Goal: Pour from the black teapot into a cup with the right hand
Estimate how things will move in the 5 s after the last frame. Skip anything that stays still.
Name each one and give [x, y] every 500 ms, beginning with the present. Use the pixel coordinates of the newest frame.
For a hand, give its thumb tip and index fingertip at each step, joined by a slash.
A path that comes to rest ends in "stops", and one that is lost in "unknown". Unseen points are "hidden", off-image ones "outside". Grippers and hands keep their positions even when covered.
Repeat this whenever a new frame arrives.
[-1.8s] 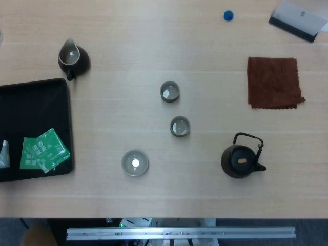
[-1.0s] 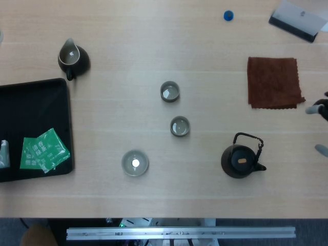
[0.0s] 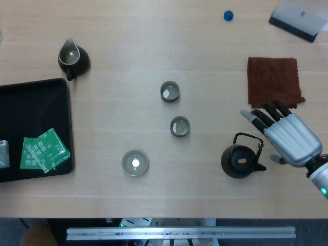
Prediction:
black teapot: [241, 159] [241, 159] [241, 159] [238, 157] [232, 151] [231, 151] [231, 151] [231, 151] [231, 151] [224, 150] [219, 153]
right robot hand: [271, 157]/[241, 111] [269, 158]/[241, 114] [267, 156]/[238, 114] [256, 142]/[227, 99] [237, 125]/[210, 81] [226, 124]/[200, 80] [239, 145]/[211, 109] [250, 139]/[225, 104] [243, 131]/[216, 94] [221, 129]/[195, 94] [207, 134]/[179, 101]

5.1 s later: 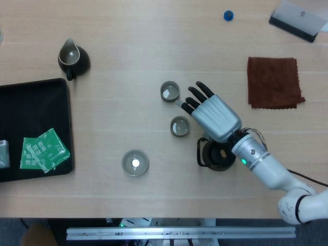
black teapot: [218, 153] [217, 153] [218, 153] [224, 151] [241, 145] [248, 142] [250, 141] [251, 140] [251, 140] [249, 139] [241, 137]
right robot hand: [204, 135]/[177, 103] [188, 152]/[156, 121] [191, 159]/[158, 132] [198, 163]/[168, 137] [222, 159]/[192, 130] [242, 152]/[214, 120] [260, 150]/[235, 113] [277, 151]/[253, 112] [285, 151]/[260, 111] [282, 143]/[255, 99] [269, 128]/[241, 84]

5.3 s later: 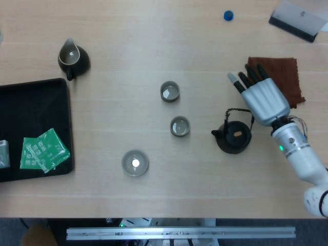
right robot hand: [257, 118]/[229, 74] [253, 116]/[228, 73] [251, 122]/[236, 93] [248, 123]/[234, 95] [234, 129]/[221, 103] [230, 134]/[218, 110] [232, 137]/[221, 114] [234, 145]/[224, 122] [233, 150]/[226, 133] [232, 150]/[230, 137] [230, 150]/[234, 139]

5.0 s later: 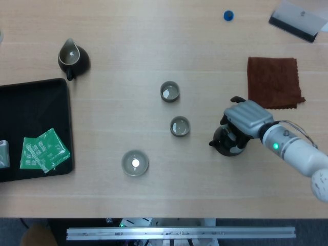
black teapot: [230, 139] [225, 136] [221, 129] [225, 125] [229, 121] [229, 110] [219, 104] [206, 104] [201, 105] stops
right robot hand: [230, 150]/[234, 139] [219, 150]/[235, 137] [213, 143]/[235, 129] [214, 129]/[237, 123] [220, 114]/[237, 117] [219, 105]/[236, 110] [206, 102]/[223, 106] [190, 106]/[205, 108] [183, 111]/[198, 111] [181, 114]/[196, 113] [179, 115]/[194, 114]

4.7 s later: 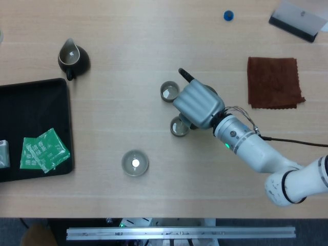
black teapot: [201, 104] [201, 103] [203, 101] [202, 104] [201, 109] [209, 113] [226, 114] [230, 116] stops
right robot hand: [180, 115]/[195, 113] [179, 116]/[194, 114] [179, 116]/[194, 114] [180, 118]/[196, 115] [183, 118]/[198, 117] [195, 116]/[211, 117] [213, 114]/[229, 117] [217, 116]/[233, 119] [219, 117]/[235, 120] [221, 118]/[234, 120] [224, 115]/[225, 104]

